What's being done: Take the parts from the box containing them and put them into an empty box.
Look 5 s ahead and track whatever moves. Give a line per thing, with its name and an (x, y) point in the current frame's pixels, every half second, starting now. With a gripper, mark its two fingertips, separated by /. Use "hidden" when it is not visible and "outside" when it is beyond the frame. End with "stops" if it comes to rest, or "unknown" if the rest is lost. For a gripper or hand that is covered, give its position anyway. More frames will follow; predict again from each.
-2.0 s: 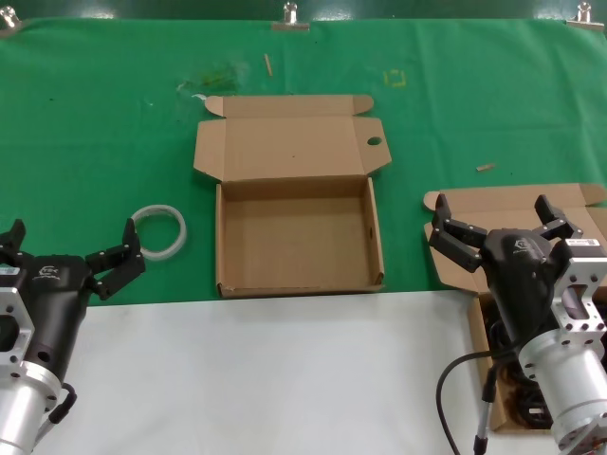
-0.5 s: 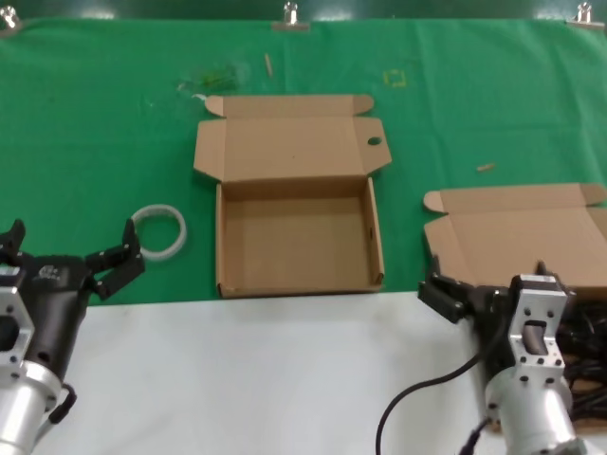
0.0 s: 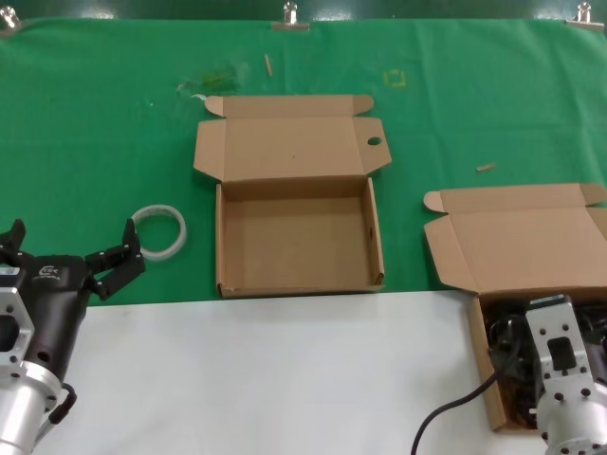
robot's right gripper: (510, 328)/outside (539, 357)/outside (545, 357)/(597, 282) (553, 364)/(601, 288) (576, 387)/outside (595, 377)/outside (588, 367)/outside (571, 362)/outside (559, 356)/(603, 281) (561, 355)/(599, 292) (571, 346)/(598, 302)

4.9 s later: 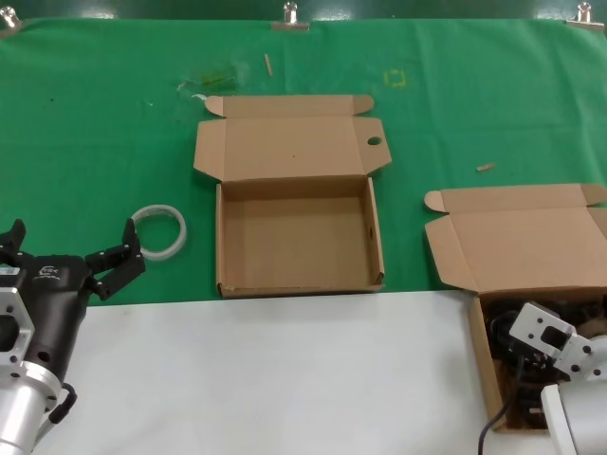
bundled black power cord: (560, 328) (565, 317) (568, 296) (532, 246) (425, 212) (366, 200) (334, 197) (322, 197) (313, 198) (308, 201) (307, 202)
robot's right gripper: (569, 348)/(599, 299) (582, 338)/(595, 317) (586, 318)/(593, 308) (557, 267)/(565, 257) (429, 226)/(435, 216) (367, 206)/(372, 195) (347, 210)/(351, 200) (337, 211)/(341, 200) (321, 210)/(326, 199) (323, 214)/(327, 204) (323, 216)/(328, 206)

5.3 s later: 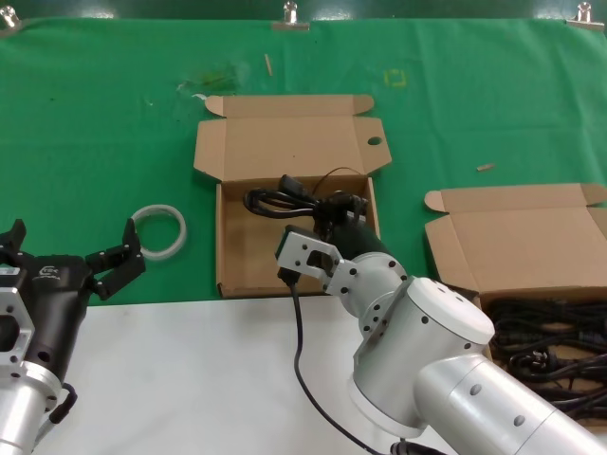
bundled black power cord: (305, 203) (300, 203) (301, 211) (303, 220) stops
robot's right gripper: (319, 217)/(323, 207) (312, 217)/(316, 207) (308, 215)/(314, 204) (311, 220)/(321, 200) (306, 233)/(329, 190) (302, 230)/(352, 173) (315, 213)/(390, 165) (344, 197)/(434, 167) (386, 191)/(480, 177) (432, 197)/(527, 197) (440, 199)/(536, 202)

